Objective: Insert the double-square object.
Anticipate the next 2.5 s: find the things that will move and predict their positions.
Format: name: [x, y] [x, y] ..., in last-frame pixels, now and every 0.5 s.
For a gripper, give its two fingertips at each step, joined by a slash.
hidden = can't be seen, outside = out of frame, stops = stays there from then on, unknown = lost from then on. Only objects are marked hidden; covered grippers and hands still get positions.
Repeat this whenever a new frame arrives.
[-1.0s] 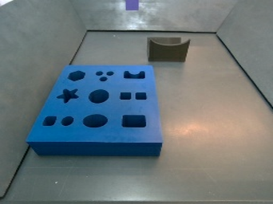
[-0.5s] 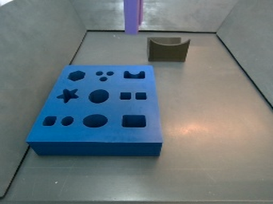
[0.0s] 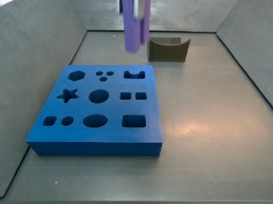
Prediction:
purple double-square peg: [136, 20] [136, 48] [135, 70] [137, 72] [134, 75] [129, 77]
robot gripper: [139, 17]/[122, 11] [134, 49]/[122, 42] [130, 75]/[123, 66] [129, 76]/[125, 66] [123, 78]/[124, 68] [116, 81]/[119, 71]

